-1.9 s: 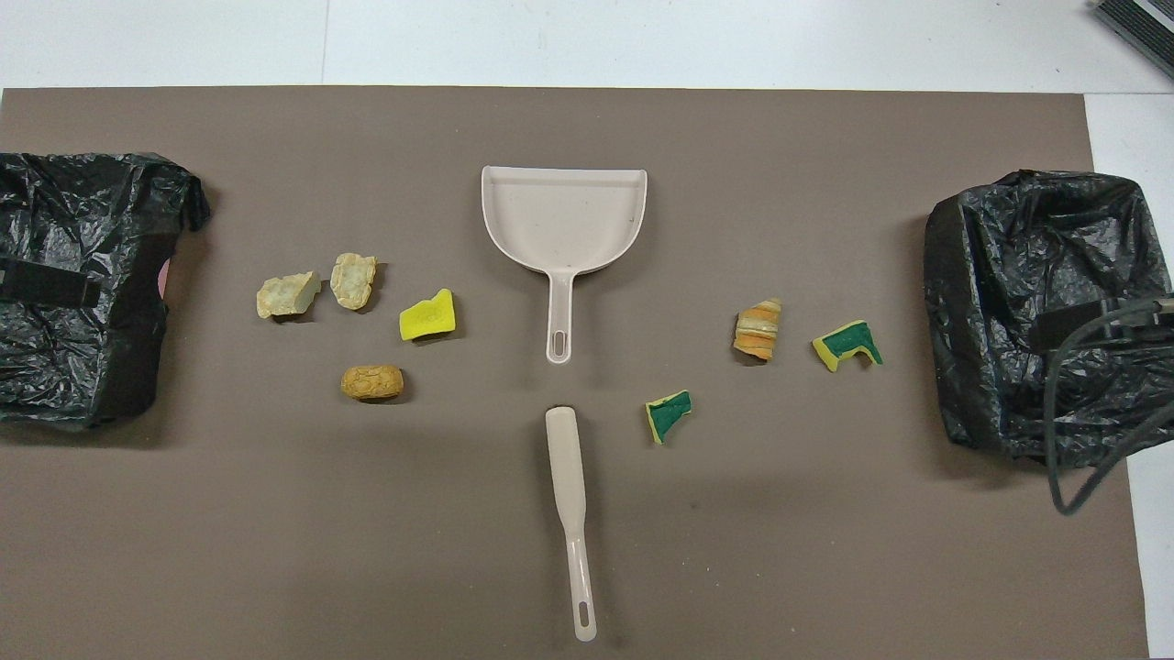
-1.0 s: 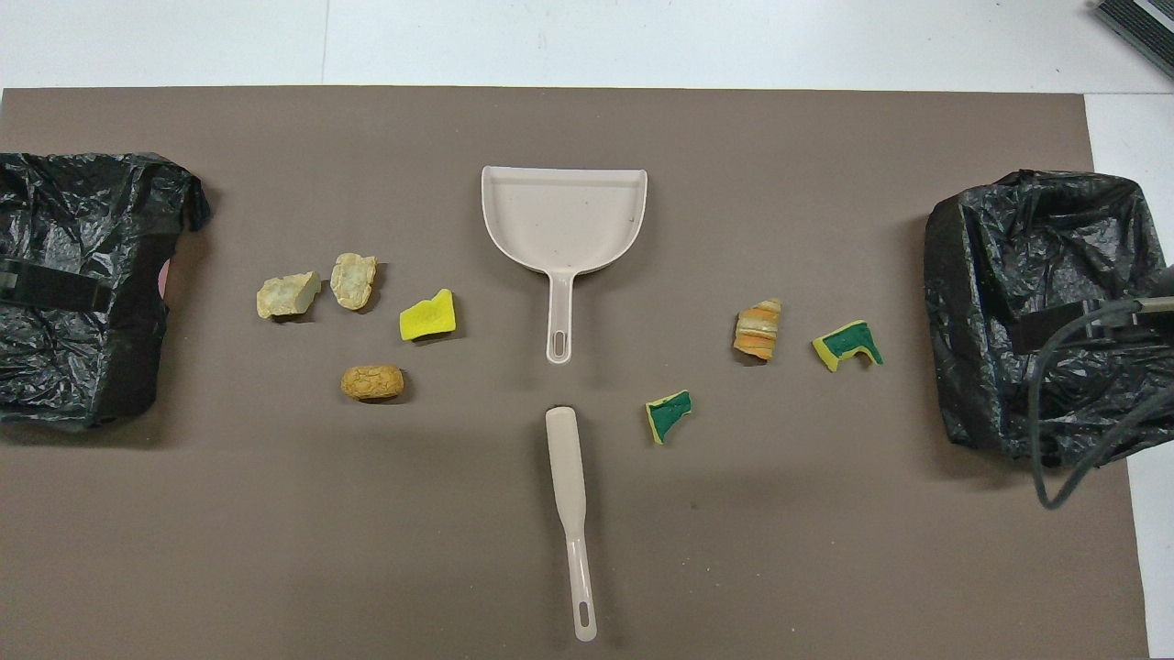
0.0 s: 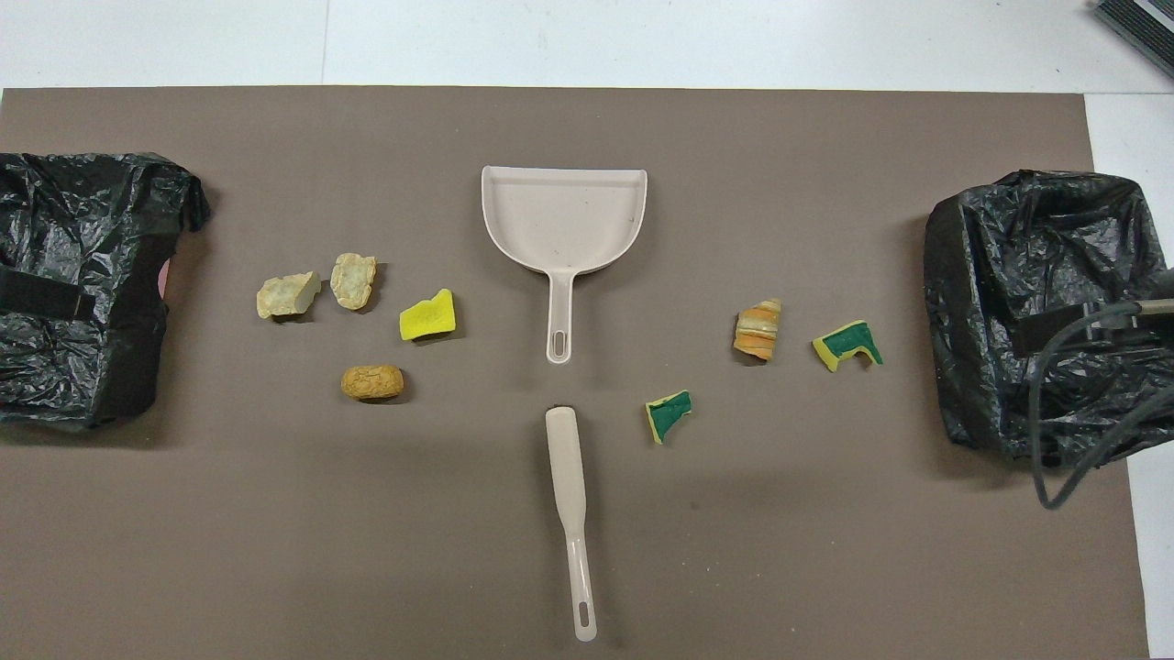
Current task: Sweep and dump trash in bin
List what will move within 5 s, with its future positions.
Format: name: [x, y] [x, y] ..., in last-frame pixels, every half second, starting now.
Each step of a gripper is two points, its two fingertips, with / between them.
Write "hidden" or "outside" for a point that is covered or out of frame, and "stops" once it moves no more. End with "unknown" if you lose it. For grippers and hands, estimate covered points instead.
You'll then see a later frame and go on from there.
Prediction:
robot's left gripper: [77, 305]/outside [78, 306]/outside [93, 310]/outside [224, 337]/[123, 311] [421, 429]/[332, 405] [542, 497]/[462, 482] [601, 550]/[529, 542] [602, 568]/[531, 560] [605, 573]/[542, 569] [594, 576]/[552, 574] [581, 575]/[561, 574]
robot's right gripper: [1122, 342]/[1019, 344] [1121, 342]/[1018, 344] [1118, 344]/[1015, 346] [1116, 345]/[1013, 347] [1109, 353]/[1009, 355] [1097, 341]/[997, 345] [997, 321]/[904, 332] [845, 309]/[758, 314] [709, 315]/[631, 312] [652, 317]/[579, 309] [604, 316]/[535, 310]

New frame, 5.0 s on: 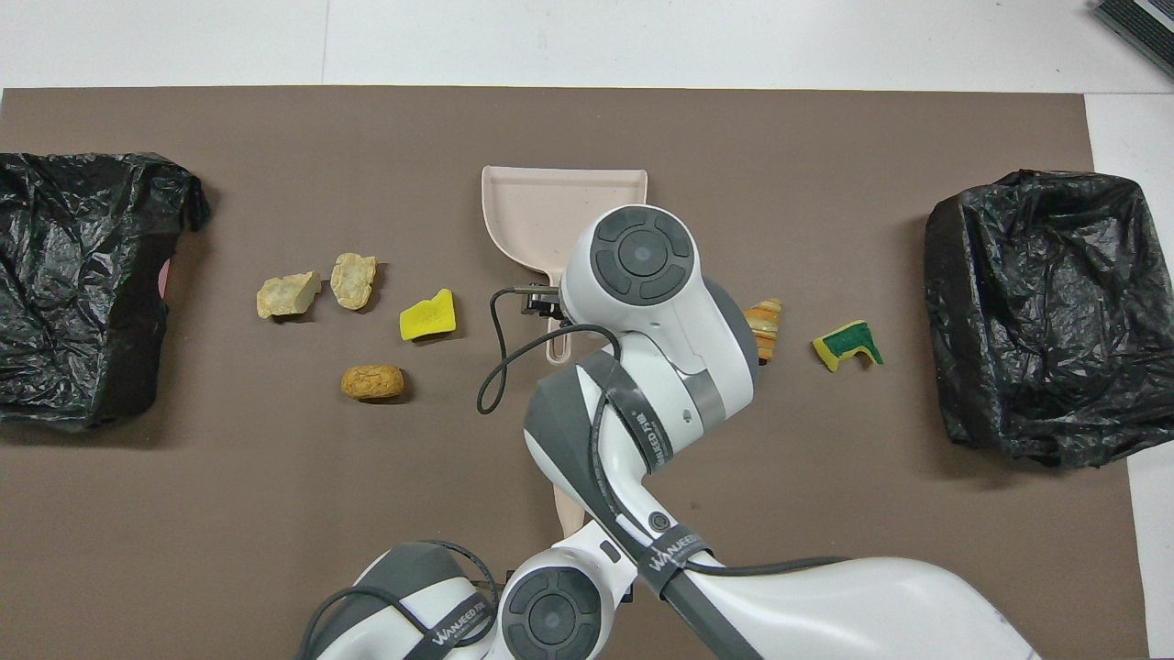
beige dustpan: [563, 235] [563, 235] [564, 235] [568, 235] [565, 237] [587, 260] [623, 309] [628, 348] [622, 359] stops
beige hand brush: [570, 517] [511, 494] [443, 465] [332, 398] [248, 347] [202, 330] [222, 338] [304, 350] [369, 367] [472, 408] [527, 430]
pale oblong bread chunk: [288, 293] [288, 293] [288, 293] [288, 293] [288, 293] [288, 293] [288, 293] [357, 293] [423, 298] [516, 331] [557, 344]
pale rounded bread chunk: [352, 279] [352, 279] [352, 279] [352, 279] [352, 279] [352, 279] [352, 279] [399, 272] [439, 261] [477, 271] [470, 268]
yellow sponge piece: [427, 315] [427, 315] [427, 315] [427, 315] [427, 315] [427, 315] [427, 315] [427, 315] [468, 314] [536, 324] [530, 323]
robot's left gripper: [581, 574]/[561, 574] [543, 562]/[522, 563] [455, 520]/[433, 524] [328, 446]/[305, 448] [225, 387]/[202, 389] [204, 390]/[182, 391] [238, 393]/[217, 394] [312, 401]/[291, 400] [389, 428]/[370, 424] [479, 472]/[460, 466] [529, 491]/[509, 486]
robot's right gripper: [603, 316]/[535, 310] [595, 313]/[528, 308] [584, 314]/[545, 311] [578, 317]/[555, 316] [588, 323]/[566, 328] [680, 319]/[662, 335] [721, 341]/[712, 363] [731, 344]/[729, 368] [723, 347]/[722, 371] [719, 348]/[719, 371] [715, 353]/[715, 377]

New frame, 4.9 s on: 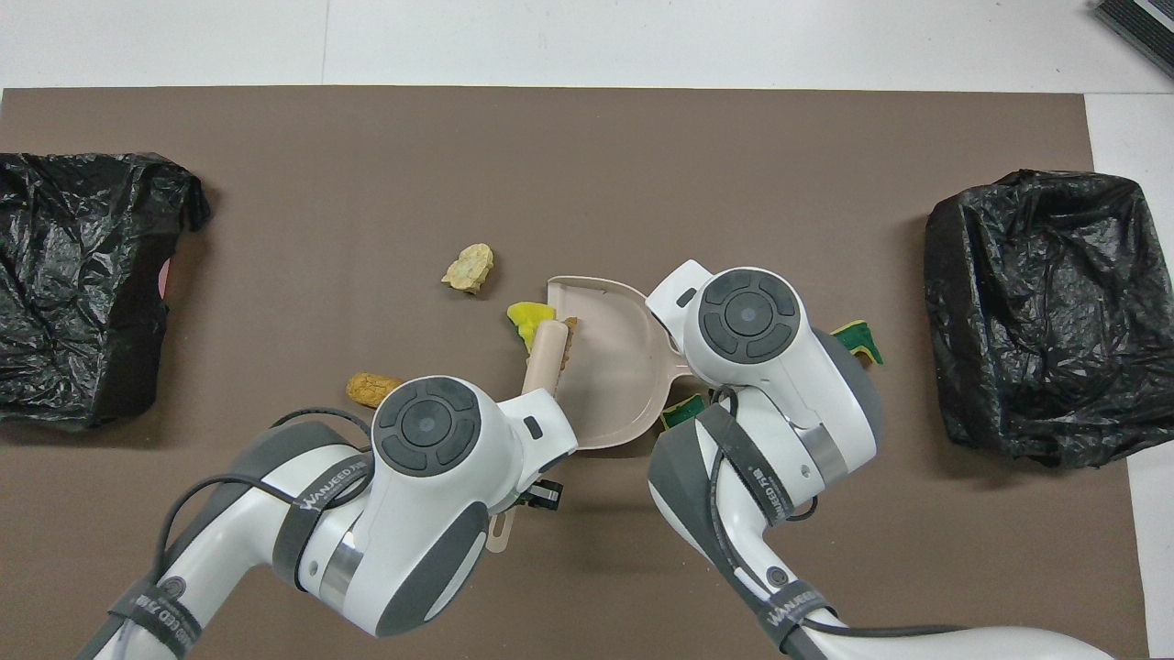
beige dustpan: [616, 363] [616, 372] [613, 392] [608, 410] [587, 416] [577, 416] [578, 415] [585, 410] [594, 400] [595, 395] [584, 396]
beige hand brush: [526, 431] [525, 427] [402, 423] [312, 420] [391, 422] [491, 451] [515, 455] [453, 398] [385, 315] [382, 297] [432, 341]
pale oblong bread chunk: [556, 343] [563, 354] [561, 374] [556, 394] [534, 400] [588, 419] [604, 425] [609, 425] [611, 422] [606, 417] [598, 419]
pale rounded bread chunk: [470, 268] [471, 269] [471, 269] [471, 269] [471, 269] [471, 269] [471, 269] [471, 269] [471, 269] [471, 269] [500, 283]
yellow sponge piece: [530, 323] [531, 331] [535, 350] [536, 368] [514, 373] [563, 373] [578, 375] [585, 374] hidden [604, 354] [597, 358]
golden brown nugget: [378, 391] [378, 391] [378, 391] [378, 391] [437, 392] [537, 415] [570, 423] [573, 419] [577, 407] [575, 400] [566, 400]
robot's left gripper: [527, 492]/[507, 487] [503, 501]/[481, 498] [378, 459]/[357, 464] [329, 471]/[308, 478] [414, 470]/[394, 475] [513, 508]/[494, 510] [540, 530]/[520, 532] [455, 450]/[434, 450] [369, 367]/[350, 362] [364, 352]/[346, 345] [401, 388]/[385, 378]
robot's right gripper: [715, 352]/[715, 376] [722, 368]/[723, 392] [716, 381]/[718, 405] [711, 383]/[714, 407] [695, 389]/[697, 412] [679, 392]/[681, 415] [679, 392]/[681, 415] [693, 394]/[693, 418] [702, 416]/[694, 438] [700, 416]/[691, 438] [687, 425]/[678, 446]

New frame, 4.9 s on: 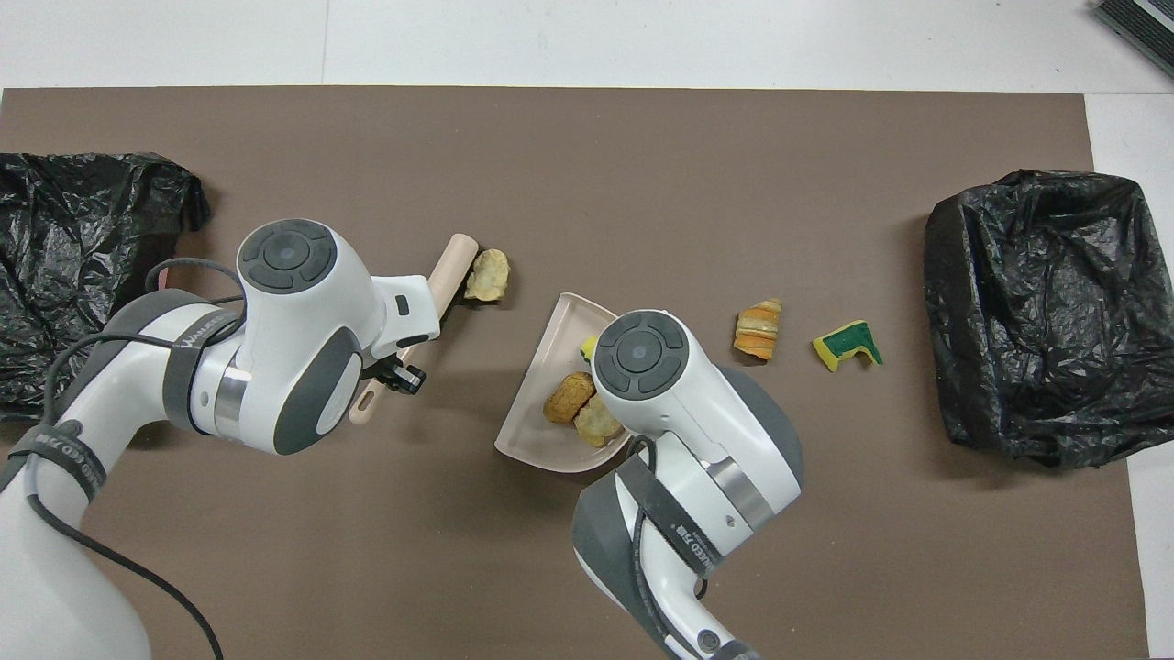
beige dustpan: [587, 394] [577, 401] [578, 400] [583, 395] [587, 391] [587, 391] [587, 391] [597, 381] [612, 371] [714, 363] [902, 354]
beige hand brush: [416, 323] [476, 394] [481, 429] [430, 355] [413, 314] [465, 353] [515, 395] [472, 411] [432, 429] [435, 463] [464, 504]
pale oblong bread chunk: [600, 418] [593, 423] [591, 424] [599, 418] [603, 416] [604, 416] [604, 416] [616, 408] [636, 400] [748, 389] [937, 376]
pale rounded bread chunk: [486, 275] [540, 304] [538, 303] [539, 299] [545, 297] [572, 321] [602, 344] [604, 342] [610, 338] [704, 328] [876, 315]
yellow sponge piece: [600, 356] [590, 364] [591, 372] [602, 367] [611, 365] [615, 366] [618, 368] [631, 359] [650, 349] [754, 333] [937, 314]
golden brown nugget: [569, 398] [558, 406] [556, 411] [564, 404] [570, 398] [571, 397] [574, 396] [583, 393] [599, 390] [705, 385] [889, 378]
robot's left gripper: [391, 376]/[375, 367] [425, 442]/[411, 428] [433, 492]/[418, 477] [392, 415]/[376, 403] [377, 367]/[363, 356] [435, 398]/[423, 385] [462, 448]/[451, 433] [435, 461]/[420, 448] [423, 488]/[402, 483] [424, 531]/[402, 529] [479, 564]/[458, 563]
robot's right gripper: [689, 423]/[679, 445] [679, 428]/[670, 450] [675, 421]/[667, 443] [685, 415]/[677, 437] [688, 424]/[677, 444] [688, 426]/[677, 446] [688, 427]/[676, 447] [689, 422]/[677, 443] [725, 392]/[718, 415] [843, 357]/[842, 382] [1058, 338]/[1062, 366]

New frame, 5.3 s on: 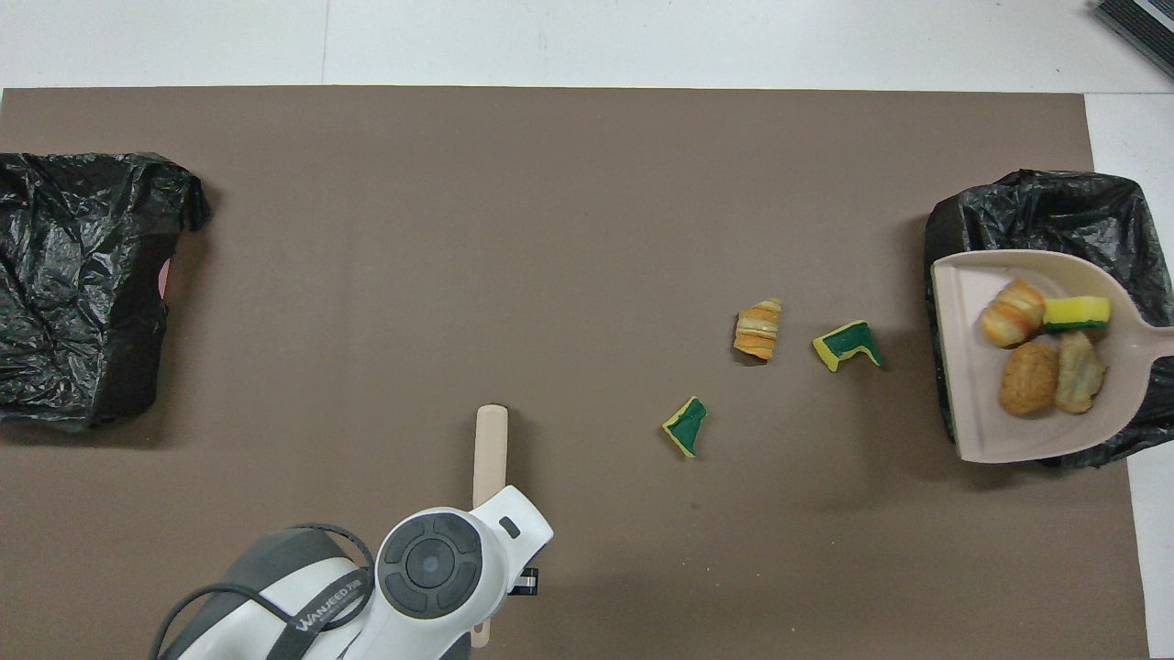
beige dustpan: [1047, 356] [1133, 322] [1156, 308] [1165, 323] [1166, 313] [1168, 298] [1159, 299] [1116, 287] [1012, 238] [867, 206] [731, 210]
beige hand brush: [486, 521] [500, 534] stops
pale oblong bread chunk: [1079, 372] [1158, 349] [1152, 354] [1107, 384] [1072, 406] stops
pale rounded bread chunk: [1011, 313] [1110, 280] [1135, 268] [1144, 280] [1147, 272] [1098, 280] [1046, 304] [1046, 304] hidden [1046, 304] hidden
yellow sponge piece: [1077, 312] [1158, 292] [1158, 299] [1125, 345] [1102, 375] [1109, 369] [1112, 368] hidden [1112, 368] hidden [1112, 368]
golden brown nugget: [1029, 378] [1110, 350] [1089, 340] [1035, 338] [1033, 339] [1026, 342] [1018, 345] [1018, 345] [1018, 345] [1018, 345] hidden
robot's left gripper: [492, 579]/[472, 578] [510, 592]/[490, 592] [519, 600]/[499, 601] [524, 596]/[491, 597] [542, 560]/[470, 562] [510, 473]/[433, 472] [392, 386]/[302, 383] [229, 338]/[125, 331] [132, 303]/[23, 293] [126, 296]/[16, 284] [121, 300]/[10, 288]
robot's right gripper: outside outside outside outside outside outside outside outside [1156, 313]/[1134, 332] [936, 315]/[910, 323] [750, 314]/[725, 315]

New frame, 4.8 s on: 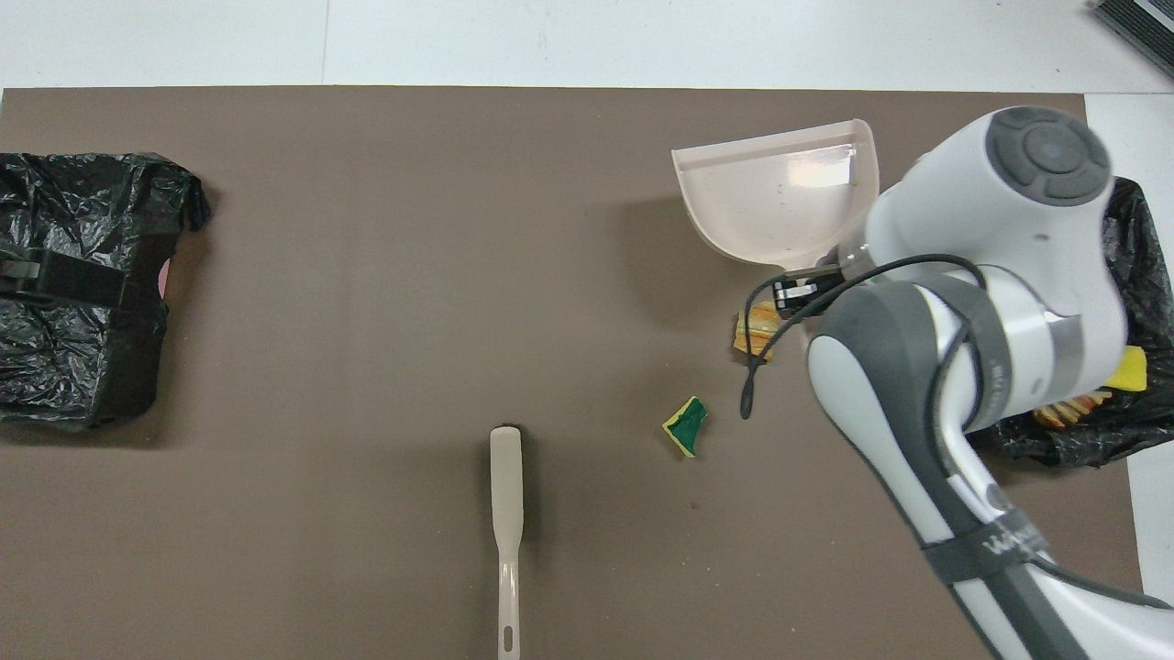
beige dustpan: [785, 203] [659, 219] [589, 225] [576, 229] stops
beige hand brush: [506, 539] [506, 539] [506, 539] [506, 539] [506, 539] [506, 539] [506, 539] [507, 539] [513, 539] [525, 541] [568, 551]
robot's left gripper: [122, 296]/[11, 284] [106, 306]/outside [105, 307]/outside [105, 308]/outside [106, 310]/outside [152, 288]/[40, 271] [357, 282]/[260, 265] [496, 293]/[414, 281] [564, 302]/[492, 292] [589, 310]/[520, 304] [602, 303]/[541, 301]
robot's right gripper: [823, 311]/[797, 314] [674, 312]/[650, 312] [584, 313]/[562, 311] [590, 322]/[523, 317] [603, 376]/[530, 373] [583, 494]/[510, 492] [559, 565]/[487, 561] [554, 577]/[494, 575] [545, 577]/[504, 575] [536, 577]/[515, 577] [569, 595]/[549, 594]

